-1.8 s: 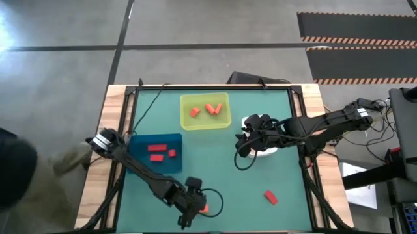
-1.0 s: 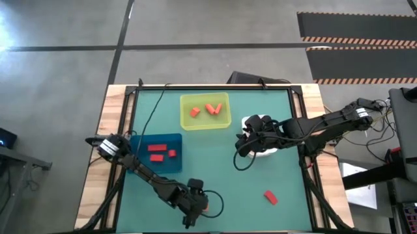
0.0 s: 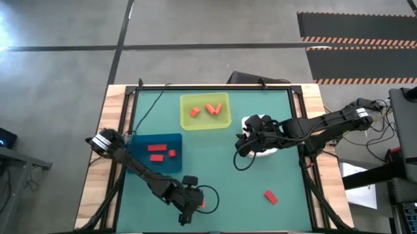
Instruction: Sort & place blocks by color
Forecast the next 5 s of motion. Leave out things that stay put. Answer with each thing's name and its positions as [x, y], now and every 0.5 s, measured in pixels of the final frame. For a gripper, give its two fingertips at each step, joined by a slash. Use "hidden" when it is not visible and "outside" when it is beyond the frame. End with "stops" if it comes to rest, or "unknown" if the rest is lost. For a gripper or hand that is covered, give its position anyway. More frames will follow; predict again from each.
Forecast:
orange rectangular block: [200, 203] [194, 187] [201, 138] [200, 110] [203, 114] stops
robot's left gripper: [199, 202]/[199, 207] [196, 187]/[195, 193] [201, 138]/[201, 144] [200, 109]/[200, 114] [202, 113]/[202, 117] [205, 112]/[205, 116] [205, 111]/[206, 117] [205, 107]/[207, 113] [206, 103]/[208, 109] [204, 107]/[206, 113] [206, 107]/[208, 112]
robot's right gripper: [237, 135]/[243, 130] [237, 135]/[243, 130] [236, 131]/[242, 127] [236, 119]/[242, 117] [237, 115]/[243, 113] [237, 116]/[242, 114] [237, 148]/[242, 147] [257, 182]/[262, 180] [271, 194]/[278, 189] [269, 198]/[277, 192] [268, 197]/[274, 192]

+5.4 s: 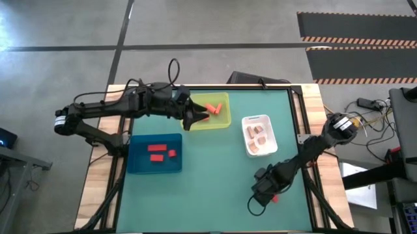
red arch block: [272, 196] hidden [230, 136] [220, 128] [216, 128] [211, 127] [192, 137] [161, 147] [141, 152] stops
robot's left gripper: [206, 110]/[208, 115] [210, 117]/[210, 123] [208, 121]/[208, 127] [210, 126]/[209, 135] [213, 129]/[213, 137] [213, 131]/[212, 135] [199, 137]/[199, 141] [155, 148]/[158, 152] [137, 156]/[142, 159] [137, 155]/[142, 158] [140, 155]/[146, 157]
robot's right gripper: [269, 196]/[272, 193] [246, 163]/[249, 160] [229, 136]/[229, 133] [216, 128]/[216, 125] [207, 127]/[206, 123] [208, 127]/[208, 122] [213, 124]/[214, 117] [215, 120]/[217, 113] stops

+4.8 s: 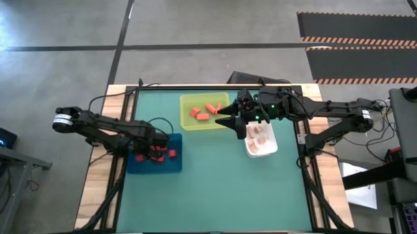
robot's left gripper: [138, 155]/[143, 158] [149, 153]/[154, 156] [167, 139]/[167, 139] [161, 135]/[161, 136] [156, 136]/[156, 137] [156, 137]/[156, 138] [160, 134]/[160, 135] [164, 131]/[165, 132] [165, 129]/[166, 130] [167, 132]/[168, 132] [168, 133]/[168, 134]
robot's right gripper: [216, 121]/[217, 113] [217, 127]/[218, 119] [224, 132]/[224, 122] [230, 140]/[230, 129] [242, 140]/[241, 129] [259, 131]/[258, 121] [275, 125]/[276, 115] [274, 125]/[275, 115] [265, 127]/[268, 118] stops

